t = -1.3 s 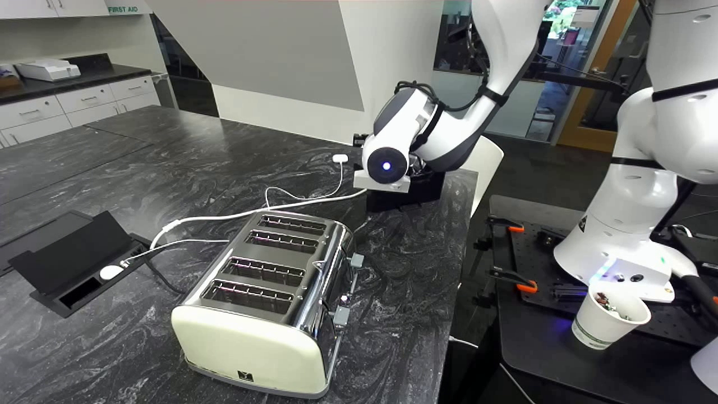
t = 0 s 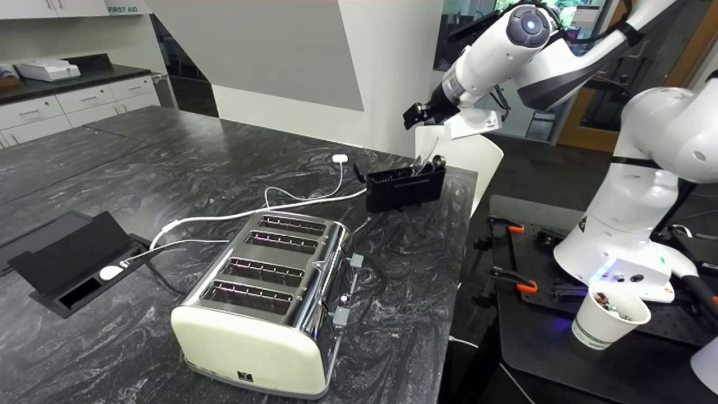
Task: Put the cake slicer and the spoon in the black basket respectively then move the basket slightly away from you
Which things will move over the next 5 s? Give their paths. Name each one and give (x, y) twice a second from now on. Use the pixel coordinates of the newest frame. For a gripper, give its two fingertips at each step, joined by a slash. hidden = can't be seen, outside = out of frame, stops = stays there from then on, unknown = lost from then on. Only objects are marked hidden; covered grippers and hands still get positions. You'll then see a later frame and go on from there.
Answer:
gripper: (434, 121)/(406, 126) (427, 123)/(405, 134) (421, 140)/(409, 158) (420, 145)/(411, 165) (415, 151)/(417, 175) (414, 174)/(427, 196) (407, 172)/(427, 192) (403, 158)/(423, 176) (402, 157)/(421, 174) (405, 172)/(424, 189) (405, 178)/(423, 194)

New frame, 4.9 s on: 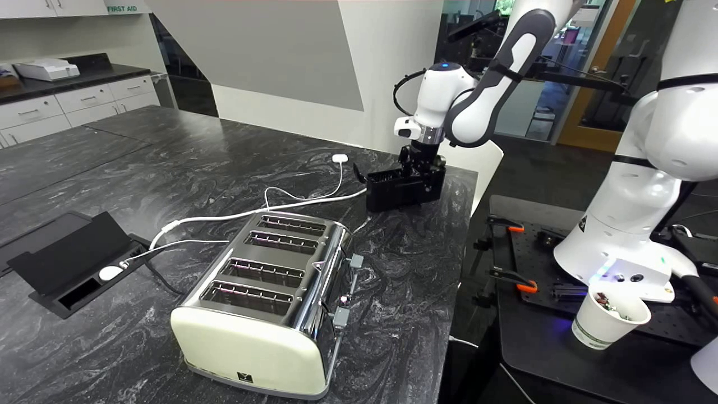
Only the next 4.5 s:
black cutlery basket: (405, 189) (404, 189) (402, 190) (397, 193) (386, 199) (374, 205) (369, 209) stops
silver cake slicer: (422, 162) hidden hidden hidden hidden hidden hidden (375, 180) stops
gripper: (405, 178)/(424, 194) (404, 184)/(413, 192) (405, 186)/(407, 188) (404, 189)/(407, 192) (396, 196)/(399, 199) (387, 192)/(391, 194) (382, 198)/(386, 200) (376, 197)/(386, 201) (364, 184)/(389, 195) (380, 154)/(407, 173)

